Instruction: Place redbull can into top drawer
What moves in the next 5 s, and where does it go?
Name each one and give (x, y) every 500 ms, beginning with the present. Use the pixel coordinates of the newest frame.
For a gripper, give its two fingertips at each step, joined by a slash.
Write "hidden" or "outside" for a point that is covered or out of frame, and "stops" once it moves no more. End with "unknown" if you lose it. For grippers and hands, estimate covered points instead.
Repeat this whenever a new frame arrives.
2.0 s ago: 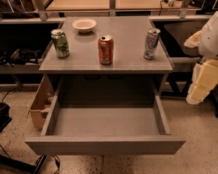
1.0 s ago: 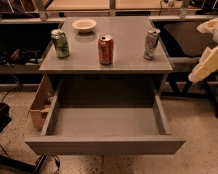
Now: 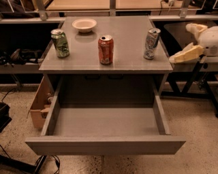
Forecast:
silver and blue Red Bull can: (152, 44) (152, 44) (152, 44) (152, 44) (152, 44) (152, 44) (151, 43) (150, 38) (152, 27) (149, 30) (133, 58)
robot gripper: (171, 60)/(188, 27) (165, 58)/(181, 32) (159, 55)/(174, 33) (153, 50)/(168, 29) (145, 50)/(159, 30) (142, 45)/(150, 34) (142, 41)/(146, 35) (142, 35)/(146, 29) (143, 23)/(147, 18) (139, 26)/(144, 20) (124, 54)/(128, 47)

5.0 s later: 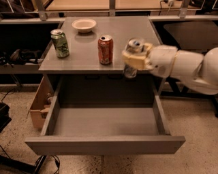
silver and blue Red Bull can: (133, 58) (116, 88) (108, 95) (103, 98) (100, 101) (100, 101) (99, 101) (100, 102) stops
robot gripper: (124, 54)/(128, 47) (107, 86)/(111, 79) (100, 95)/(103, 87) (96, 98)/(99, 90) (93, 101)/(96, 93) (93, 101)/(96, 93) (92, 103)/(96, 92) (95, 110)/(102, 87) (98, 116)/(108, 82) (114, 125)/(125, 87) (130, 135)/(141, 93)

